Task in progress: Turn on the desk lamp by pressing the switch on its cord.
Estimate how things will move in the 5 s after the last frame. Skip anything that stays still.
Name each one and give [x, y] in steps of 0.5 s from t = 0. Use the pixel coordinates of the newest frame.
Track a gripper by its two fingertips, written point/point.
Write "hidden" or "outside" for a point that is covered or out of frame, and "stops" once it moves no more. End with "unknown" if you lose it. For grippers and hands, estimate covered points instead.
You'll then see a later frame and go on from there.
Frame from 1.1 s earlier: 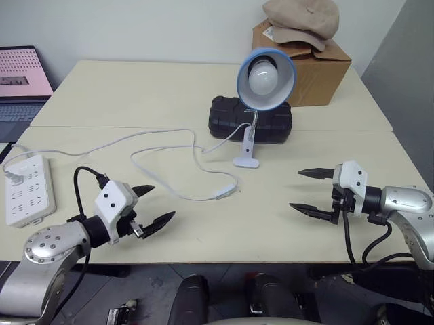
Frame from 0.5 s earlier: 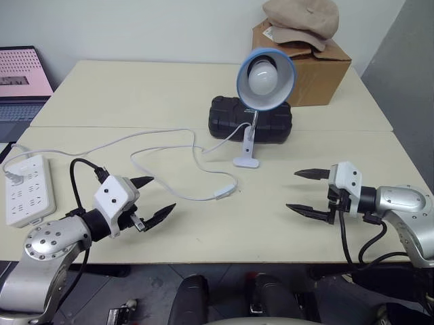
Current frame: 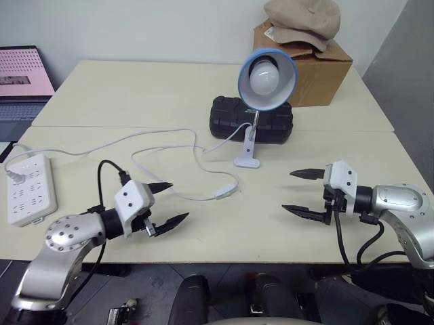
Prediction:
white inline cord switch: [225, 192] [225, 192] [225, 191] [226, 190] [222, 192] [212, 198] [214, 200] [215, 201] [216, 203] [215, 200] [214, 189]
left gripper: [173, 184]/[189, 213] [201, 181]/[215, 206] [211, 182]/[222, 203] [218, 186]/[223, 196] [217, 192]/[219, 197] [206, 198]/[208, 205] [207, 200]/[209, 207] [208, 200]/[210, 207] [210, 202]/[211, 209] [209, 199]/[211, 205] [207, 189]/[211, 197]
right gripper: [290, 174]/[281, 206] [287, 183]/[277, 214] [286, 182]/[276, 213] [284, 181]/[274, 213] [269, 175]/[261, 209] [224, 176]/[222, 213] [219, 185]/[219, 214] [217, 191]/[218, 211] [218, 197]/[218, 209] [223, 189]/[222, 209] [237, 174]/[232, 206]

